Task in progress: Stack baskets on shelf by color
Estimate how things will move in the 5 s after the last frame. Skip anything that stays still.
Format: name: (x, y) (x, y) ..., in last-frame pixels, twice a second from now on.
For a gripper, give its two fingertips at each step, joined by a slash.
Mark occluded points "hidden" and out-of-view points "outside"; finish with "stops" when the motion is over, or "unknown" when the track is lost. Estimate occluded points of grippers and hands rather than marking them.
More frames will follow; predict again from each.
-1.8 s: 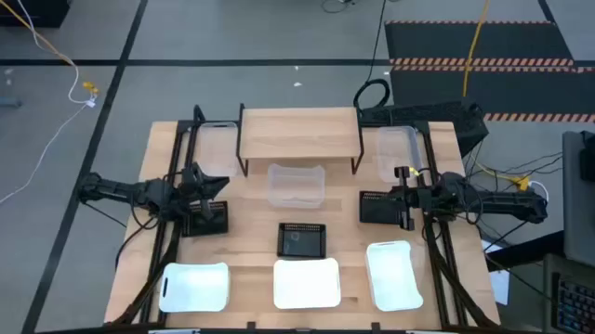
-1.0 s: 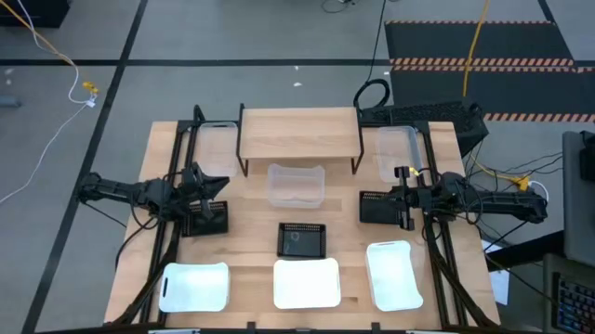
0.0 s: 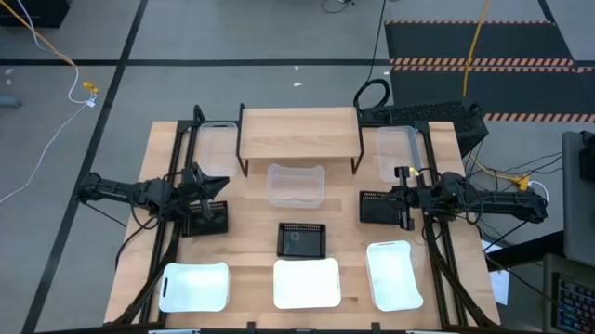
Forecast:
clear plastic basket: (217, 150) (217, 150) (217, 150) (217, 150) (217, 150) (217, 150) (217, 150) (205, 149) (207, 135) (231, 100) (263, 119)
robot's left gripper: (230, 179)/(230, 181) (230, 179)/(230, 181) (229, 178)/(230, 180) (233, 177)/(233, 179) (228, 165)/(234, 172) (218, 161)/(227, 170) (223, 163)/(230, 172) (225, 169)/(226, 170) (219, 147)/(219, 147) (258, 129)/(258, 129) (280, 156)/(280, 156)
robot's right gripper: (374, 203)/(374, 203) (386, 197)/(386, 197) (375, 183)/(375, 183) (365, 174)/(367, 169) (355, 168)/(359, 162) (352, 164)/(356, 156) (355, 152)/(360, 144) (356, 150)/(361, 142) (355, 151)/(360, 144) (355, 151)/(360, 144) (355, 155)/(360, 149)

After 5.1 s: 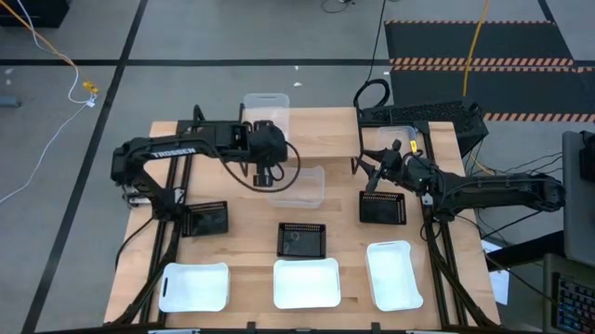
clear plastic basket: (296, 186) (296, 186) (296, 186) (296, 186) (296, 186) (291, 180) (296, 188) (305, 193) (305, 199) (304, 204) (312, 216)
robot's left gripper: (276, 155)/(276, 155) (275, 149)/(275, 152) (269, 137)/(270, 142) (283, 198)/(280, 209) (276, 197)/(274, 207) (272, 199)/(272, 200) (273, 210)/(273, 210) (279, 212)/(279, 212) (274, 222)/(274, 222) (273, 223)/(273, 223) (279, 223)/(278, 224)
robot's right gripper: (355, 156)/(360, 150) (353, 160)/(357, 153) (353, 160)/(357, 154) (350, 171)/(353, 164) (350, 179)/(351, 171) (350, 179)/(351, 171) (349, 179)/(351, 171) (349, 190)/(350, 180) (344, 204)/(341, 193) (332, 208)/(327, 203) (336, 213)/(336, 213)

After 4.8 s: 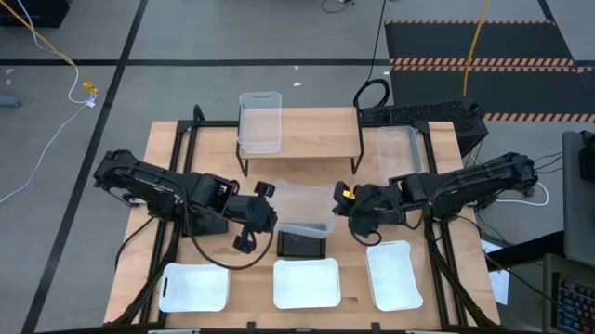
clear plastic basket: (304, 208) (324, 228) (344, 249) (349, 259) (346, 263) (347, 261) (341, 251) (335, 241) (317, 205) (282, 130) (265, 103)
robot's left gripper: (275, 223)/(275, 223) (294, 226)/(291, 234) (310, 219)/(302, 242) (321, 235)/(312, 247) (315, 243)/(309, 252) (318, 245)/(306, 258) (310, 260)/(309, 262) (306, 252)/(305, 253) (290, 212)/(290, 212) (273, 151)/(273, 151) (259, 131)/(259, 131)
robot's right gripper: (333, 211)/(332, 210) (357, 233)/(357, 232) (388, 246)/(388, 246) (376, 250)/(376, 250) (376, 250)/(376, 250) (376, 249)/(376, 249) (372, 247)/(372, 247) (367, 242)/(365, 241) (354, 200)/(352, 187) (352, 173)/(354, 157) (342, 181)/(343, 167)

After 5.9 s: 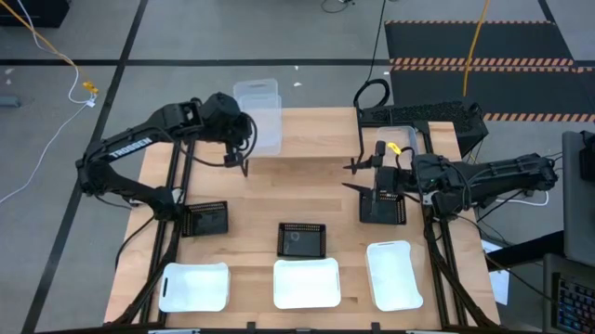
clear plastic basket: (398, 154) (398, 154) (398, 154) (398, 154) (398, 154) (398, 154) (398, 154) (398, 150) (396, 131) (386, 121) (364, 124)
robot's left gripper: (249, 135)/(250, 136) (250, 131)/(252, 138) (253, 119)/(259, 137) (262, 135)/(268, 149) (272, 142)/(277, 156) (277, 143)/(282, 157) (278, 146)/(284, 160) (279, 149)/(283, 163) (283, 147)/(288, 161) (327, 158)/(327, 173) (341, 163)/(340, 176)
robot's right gripper: (342, 182)/(343, 168) (341, 171)/(345, 158) (358, 154)/(363, 142) (382, 167)/(386, 157) (393, 179)/(396, 169) (399, 179)/(402, 169) (413, 180)/(414, 170) (415, 177)/(415, 177) (407, 157)/(407, 157) (382, 152)/(382, 151) (355, 162)/(355, 162)

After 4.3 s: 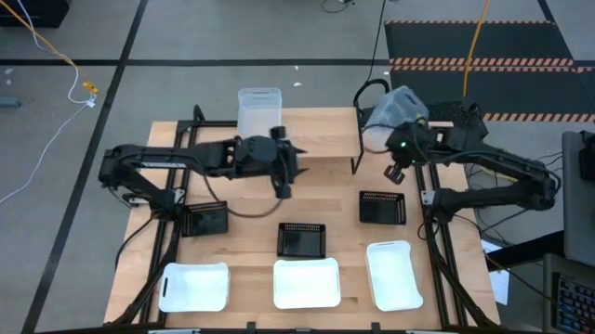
clear plastic basket: (395, 120) (373, 123) (350, 126) (329, 126) (312, 112) (295, 98) (262, 95) (255, 102) (255, 103) (256, 105) (258, 111)
robot's left gripper: (310, 153)/(311, 168) (339, 161)/(339, 176) (336, 157)/(335, 169) (329, 158)/(328, 167) (329, 165)/(329, 165) (300, 137)/(300, 137) (259, 124)/(259, 124) (253, 132)/(253, 132) (253, 134)/(253, 134) (253, 129)/(253, 129) (261, 133)/(261, 134)
robot's right gripper: (390, 153)/(390, 153) (364, 156)/(364, 156) (345, 170)/(345, 170) (338, 175)/(338, 175) (339, 172)/(339, 171) (347, 164)/(347, 152) (359, 174)/(359, 160) (355, 179)/(355, 165) (355, 179)/(355, 165) (355, 179)/(355, 165) (353, 183)/(352, 170)

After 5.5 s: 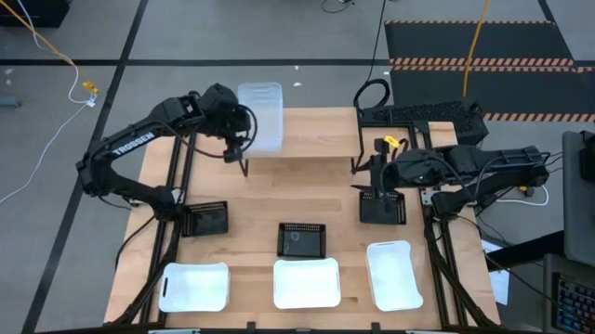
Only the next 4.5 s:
robot's left gripper: (248, 128)/(249, 139) (247, 117)/(249, 132) (264, 187)/(264, 197) (261, 251)/(263, 258) (238, 285)/(245, 287) (231, 301)/(240, 301) (239, 290)/(247, 291) (238, 271)/(248, 273) (235, 272)/(255, 274) (236, 275)/(250, 277)
robot's right gripper: (351, 185)/(351, 172) (342, 188)/(343, 175) (348, 202)/(348, 190) (345, 202)/(345, 190) (345, 206)/(345, 194) (342, 205)/(342, 193) (342, 201)/(342, 189) stops

